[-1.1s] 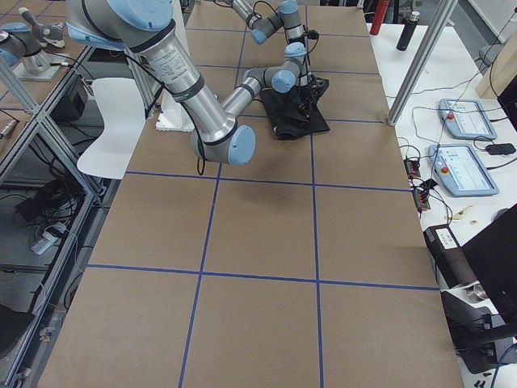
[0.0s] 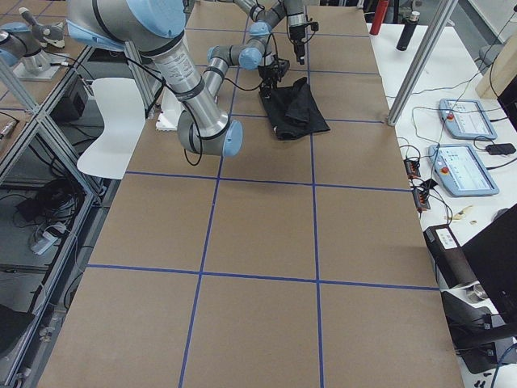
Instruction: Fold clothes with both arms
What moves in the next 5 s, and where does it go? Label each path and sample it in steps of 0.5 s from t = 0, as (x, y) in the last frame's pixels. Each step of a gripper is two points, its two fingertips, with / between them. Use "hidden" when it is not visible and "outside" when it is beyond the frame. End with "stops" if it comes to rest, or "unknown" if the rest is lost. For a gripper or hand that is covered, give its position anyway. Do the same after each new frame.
robot's left gripper: (299, 63)/(302, 66) (297, 61)/(300, 63) (297, 60)/(299, 62) (295, 59)/(298, 61) (294, 59)/(297, 60) (295, 58)/(297, 60) (294, 58)/(297, 60) (294, 57)/(296, 58) (293, 55)/(295, 56) (298, 51)/(298, 54) (310, 32)/(306, 38)
robot's right gripper: (275, 92)/(269, 101) (282, 102)/(282, 102) (305, 104)/(305, 104) (332, 107)/(332, 107) (328, 100)/(328, 100) (309, 93)/(308, 95) (294, 96)/(292, 100) (307, 107)/(307, 107) (327, 110)/(327, 110) (333, 108)/(333, 109) (332, 130)/(333, 142)

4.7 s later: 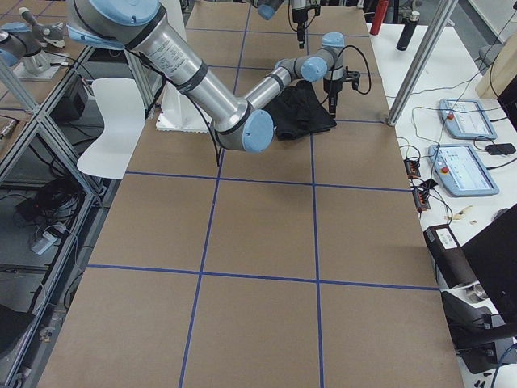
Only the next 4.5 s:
robot's left gripper: (303, 45)/(301, 50) (311, 21)/(306, 28) (298, 5)/(295, 11) (289, 0)/(285, 7) outside outside stops
robot's right gripper: (333, 113)/(333, 118) (330, 147)/(333, 162) (319, 197)/(324, 217) (295, 244)/(300, 270) (278, 268)/(282, 298) (279, 268)/(280, 299) (282, 262)/(282, 292) (280, 261)/(280, 291) (279, 260)/(279, 291) (276, 258)/(276, 288)

